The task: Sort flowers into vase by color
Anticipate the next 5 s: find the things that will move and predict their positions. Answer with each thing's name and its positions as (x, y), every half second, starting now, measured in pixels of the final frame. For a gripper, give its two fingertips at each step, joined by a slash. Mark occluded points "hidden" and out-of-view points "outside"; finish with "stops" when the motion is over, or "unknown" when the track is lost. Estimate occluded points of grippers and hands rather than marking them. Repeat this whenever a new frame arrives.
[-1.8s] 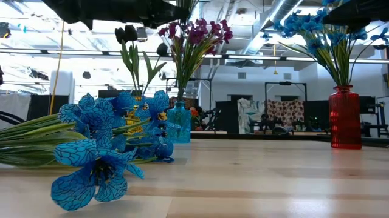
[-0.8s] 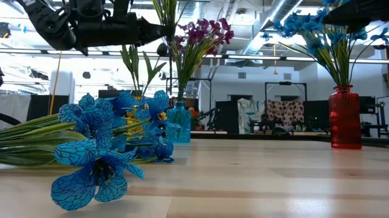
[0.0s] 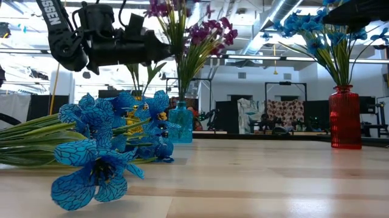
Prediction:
purple flower bunch: (175, 36) (173, 45) (173, 48) (170, 47) (169, 47) (165, 48) stops
robot's left gripper: (181, 49)/(181, 49) (180, 67)/(180, 67) (177, 75)/(182, 71) (177, 77)/(184, 73) (170, 81)/(176, 78) (152, 77)/(154, 73) (133, 72)/(133, 63) (103, 83)/(94, 58) (83, 91)/(52, 56) (61, 125)/(16, 110) (57, 113)/(17, 101)
robot's right gripper: (331, 14)/(324, 19) (331, 14)/(324, 20) (331, 14)/(324, 20) (331, 14)/(324, 19) (331, 14)/(324, 19) (331, 14)/(324, 19) (331, 14)/(324, 19) (331, 14)/(324, 19) (333, 11)/(326, 18) (341, 14)/(332, 22) (340, 28)/(330, 35)

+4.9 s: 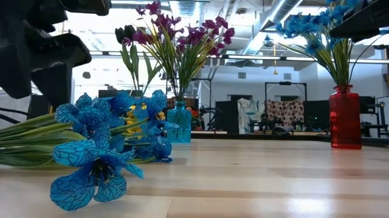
blue flower bunch: (84, 143) (84, 143) (86, 142) (96, 139) (115, 130) (169, 95) (211, 61) (232, 27) (245, 9) (251, 4) (251, 3)
robot's left gripper: (63, 112)/(23, 99) (50, 119)/(6, 115) (47, 137)/(4, 142) (57, 155)/(24, 168) (70, 156)/(59, 160) (152, 120)/(152, 120) (207, 85)/(208, 84) (253, 18)/(254, 17) outside outside outside
robot's right gripper: (341, 27)/(331, 34) (339, 34)/(329, 40) (342, 11)/(330, 20) outside outside outside outside outside outside/(324, 3) outside/(295, 10) outside/(265, 2)

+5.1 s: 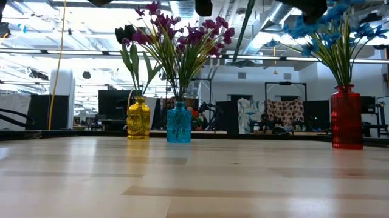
blue flower bunch: (251, 3) (251, 3) (252, 3) hidden hidden hidden hidden hidden (356, 9) (346, 11) (332, 16)
robot's left gripper: outside outside outside outside outside outside outside outside outside outside (269, 4)/outside
robot's right gripper: outside outside outside outside outside outside outside/(331, 1) outside (352, 8)/(349, 10) (338, 9)/(337, 10) (319, 36)/(318, 36)

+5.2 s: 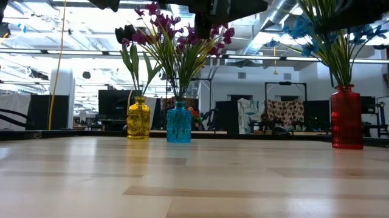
blue flower bunch: (327, 18) (326, 23) (325, 25) (326, 24) (326, 22) (325, 22) (326, 20) (324, 25) (322, 29) (326, 25) (328, 21)
robot's right gripper: (317, 32)/(315, 32) (323, 34)/(321, 33) (323, 37)/(321, 37) (322, 25)/(320, 25) (327, 37)/(326, 37) (320, 31)/(319, 31) (319, 29)/(318, 29) (317, 30)/(316, 30) (318, 39)/(318, 39) (318, 36)/(318, 35) (322, 29)/(322, 29)

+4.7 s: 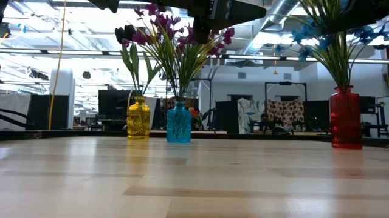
blue flower bunch: (328, 22) (328, 21) (328, 21) (326, 23) (327, 30) (329, 38) (331, 47) (333, 48) (334, 44) (332, 42) (322, 54)
blue flower bunch: (336, 49) (334, 50) (334, 50) (333, 50) (333, 52) (334, 54) (334, 56) (337, 57) (339, 54) (339, 53) (329, 61)
red glass vase: (346, 118) (345, 118) (345, 118) (344, 118) (345, 118) (347, 118) (349, 117) (350, 117) (362, 116) (375, 114) (383, 109)
robot's right gripper: (321, 32)/(321, 31) (322, 30)/(321, 29) (321, 29)/(321, 29) (319, 30)/(319, 30) (318, 37)/(318, 37) (322, 52)/(322, 52) (328, 68)/(329, 68) (332, 71)/(333, 72) (333, 72)/(335, 74) (346, 55)/(343, 61) (349, 71)/(346, 74)

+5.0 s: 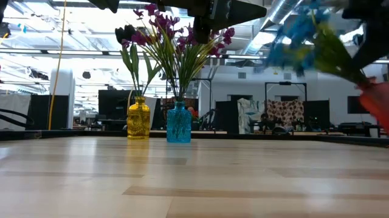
blue flower bunch: (322, 54) (320, 119) (319, 132) (319, 132) (319, 132) (319, 132) (319, 132) (319, 133) (323, 135) (325, 135) (319, 134)
blue flower bunch: (329, 61) (324, 119) (323, 130) (323, 130) (323, 130) (323, 130) (323, 131) (323, 131) (328, 132) (329, 133) (324, 131)
robot's left gripper: (267, 11)/outside (267, 12)/outside (266, 13)/outside (266, 13)/outside (267, 13)/outside (266, 16)/outside (266, 17)/outside stops
robot's right gripper: (349, 71)/(346, 74) (352, 97)/(352, 97) (363, 89)/(360, 89) (361, 96)/(361, 98) (372, 117)/(368, 113) (387, 139)/(381, 130) outside outside outside outside outside

